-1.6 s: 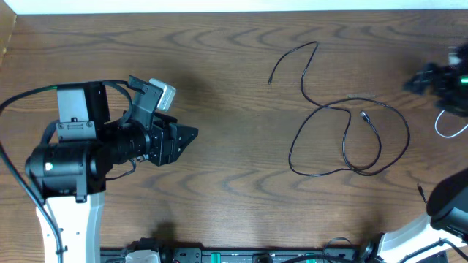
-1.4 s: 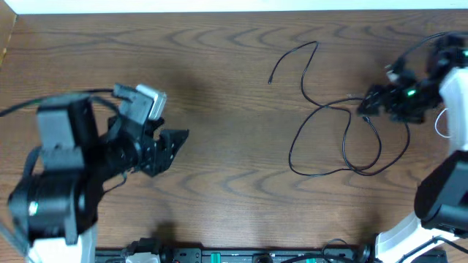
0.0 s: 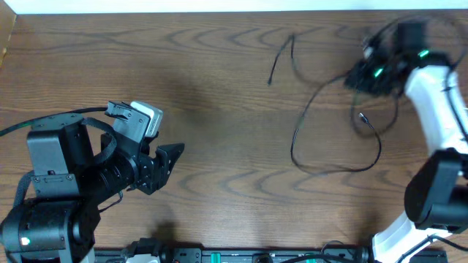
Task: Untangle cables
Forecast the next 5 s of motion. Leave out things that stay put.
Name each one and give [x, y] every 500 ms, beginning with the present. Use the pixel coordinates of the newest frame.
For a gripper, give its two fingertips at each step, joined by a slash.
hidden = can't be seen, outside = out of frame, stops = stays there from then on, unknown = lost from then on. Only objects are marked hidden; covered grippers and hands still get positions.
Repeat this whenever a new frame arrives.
long black cable: [338, 108] [382, 94] [423, 104] [431, 107] [431, 107] [431, 107] [431, 107] [431, 107] [430, 108] [439, 110] [454, 119]
white cable: [451, 121] [454, 133] [455, 143] [453, 142] [453, 142] [453, 142] hidden hidden [453, 142] [455, 143] [457, 151]
robot's left gripper: [158, 133]/[181, 146] [158, 136]/[182, 148] [159, 135]/[182, 147] [159, 136]/[182, 148] [160, 137]/[182, 149] [160, 140]/[183, 152] [160, 141]/[183, 153] [160, 142]/[183, 154] [162, 139]/[184, 150] [163, 142]/[184, 152] [166, 141]/[187, 152]
robot's right gripper: [349, 76]/[349, 76] outside outside outside [413, 87]/[453, 100] [365, 94]/[396, 93] [364, 84]/[394, 86] [374, 84]/[401, 89] [378, 106]/[379, 106] [425, 89]/[425, 89] outside

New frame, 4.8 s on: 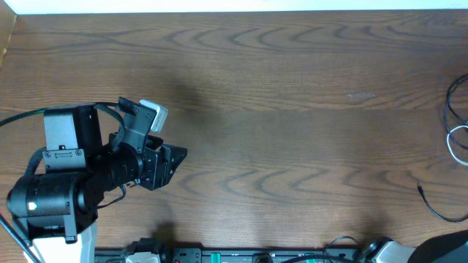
long black cable: [456, 112] [450, 117] [445, 109] stops
robot's left gripper: [163, 141]/[184, 152] [167, 143]/[188, 153] [167, 140]/[188, 151] [132, 138]/[162, 149] [82, 168]/[120, 172] [78, 171]/[117, 174] [74, 171]/[112, 174] stops
robot's right gripper: outside outside [448, 101]/[462, 129] [403, 79]/[435, 82] [394, 133]/[451, 123] [424, 176]/outside [385, 227]/[465, 213] [373, 240]/[440, 224] [390, 198]/[458, 191] [378, 158]/[451, 137] [360, 164]/[418, 143]

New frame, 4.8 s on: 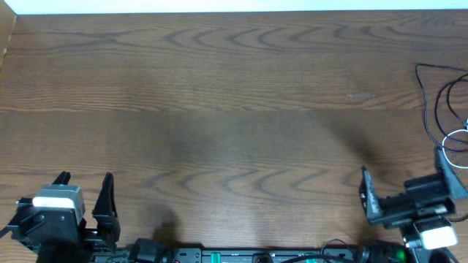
robot's left gripper: [71, 172]/[110, 174] [71, 172]/[110, 174] [71, 172]/[110, 174] [72, 173]/[110, 176] [72, 173]/[110, 176] [72, 173]/[110, 176] [72, 173]/[111, 176] [73, 174]/[111, 176] [106, 156]/[138, 159] [142, 154]/[178, 153] [152, 140]/[190, 143]
robot's right gripper: [367, 166]/[435, 146] [359, 150]/[411, 133] [363, 135]/[403, 132] [355, 144]/[391, 148] [353, 147]/[388, 151] [353, 147]/[388, 151] [345, 147]/[380, 145] stops

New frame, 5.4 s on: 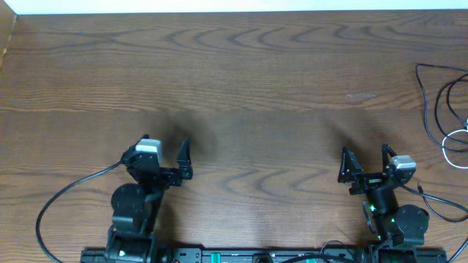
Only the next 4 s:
robot's left gripper: [148, 136]/[186, 139] [132, 141]/[171, 141] [135, 149]/[173, 148] stops

